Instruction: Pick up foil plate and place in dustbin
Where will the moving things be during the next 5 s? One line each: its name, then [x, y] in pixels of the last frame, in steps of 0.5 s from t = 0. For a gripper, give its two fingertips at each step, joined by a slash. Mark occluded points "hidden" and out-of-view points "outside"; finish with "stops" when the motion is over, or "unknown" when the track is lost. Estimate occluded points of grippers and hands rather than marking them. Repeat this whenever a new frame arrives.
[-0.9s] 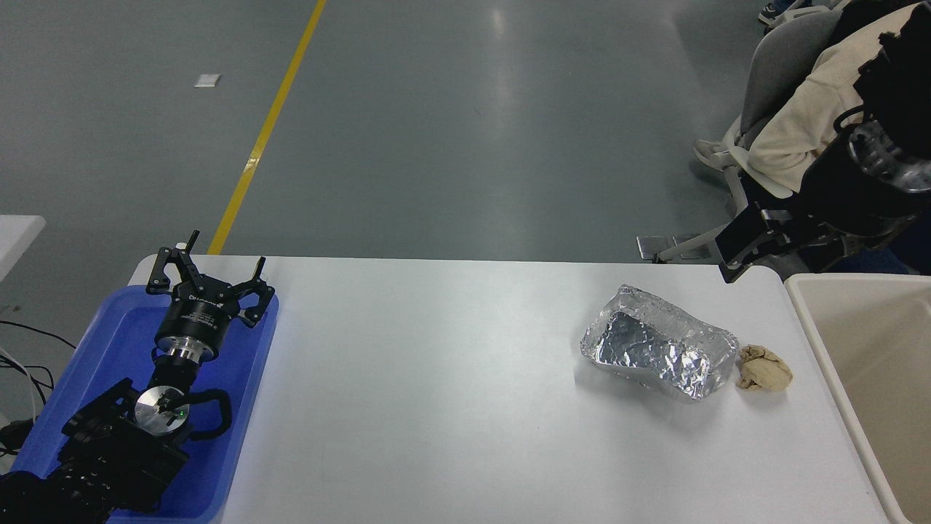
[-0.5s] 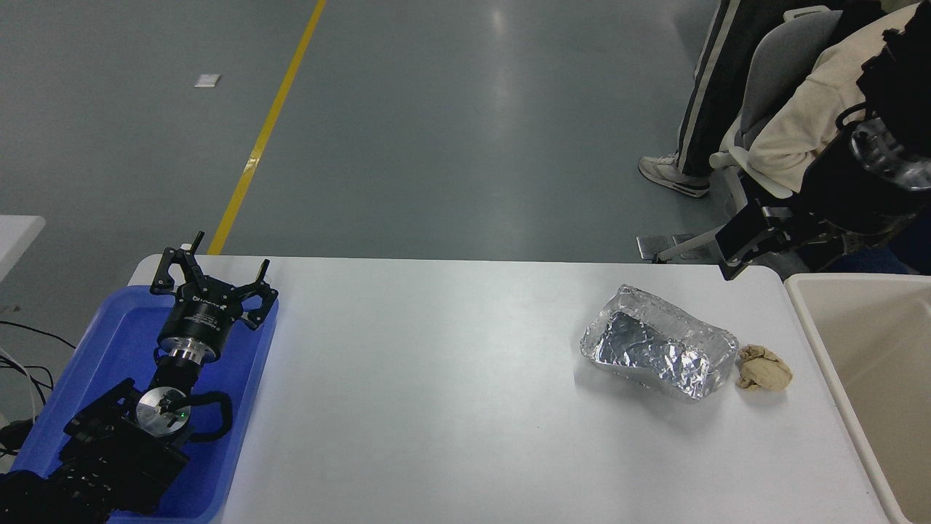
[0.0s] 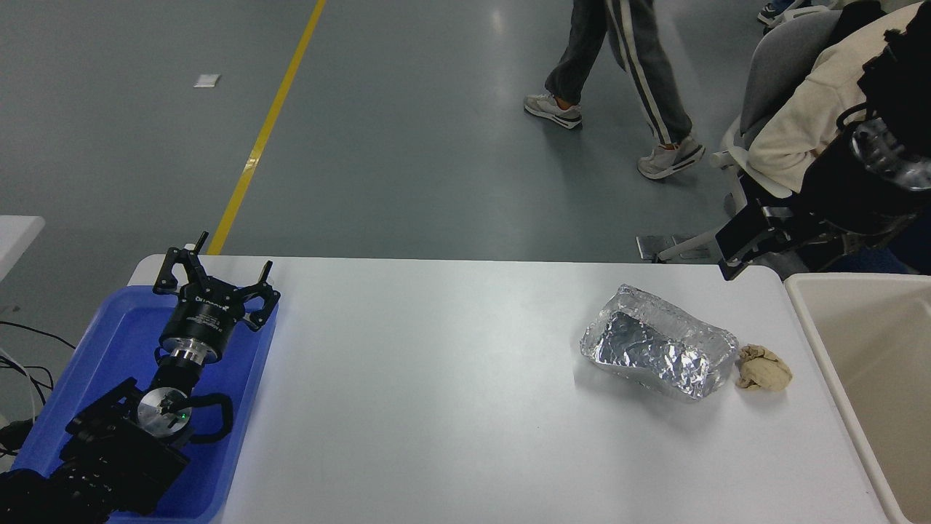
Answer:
robot's right gripper: [734, 273]/[815, 264] [735, 273]/[816, 264] [723, 277]/[803, 272] [721, 283]/[800, 281] [691, 320]/[759, 337] [691, 331]/[748, 353] [693, 358]/[746, 381] [706, 381]/[706, 381] [709, 379]/[709, 379] [735, 350]/[735, 350] [740, 326]/[740, 326]

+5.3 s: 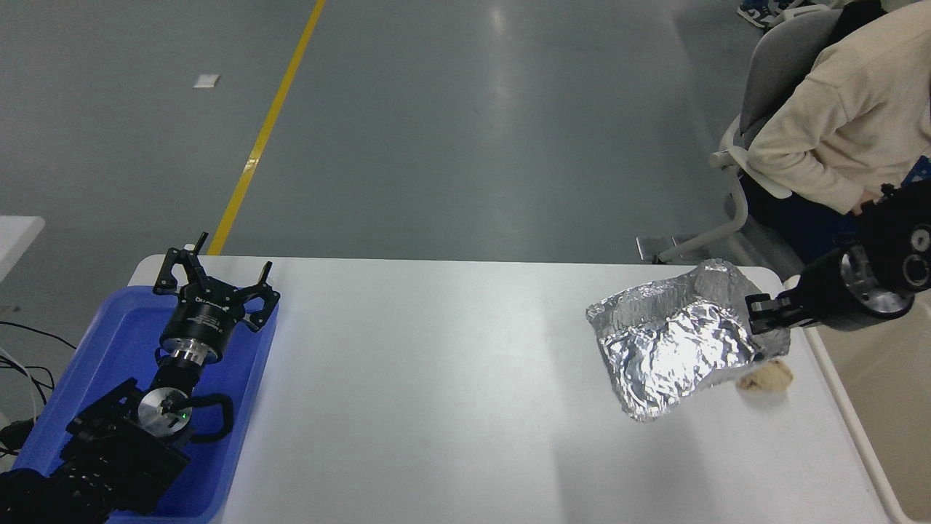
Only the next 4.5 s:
silver foil tray: [684, 336] [718, 274] [777, 240] [869, 246] [895, 294] [901, 357] [890, 422] hidden hidden hidden
robot's right gripper: [761, 325]/[761, 325] [811, 256]/[811, 256] [865, 241]/[865, 241] outside outside outside outside outside [899, 362]/outside [849, 358]/outside

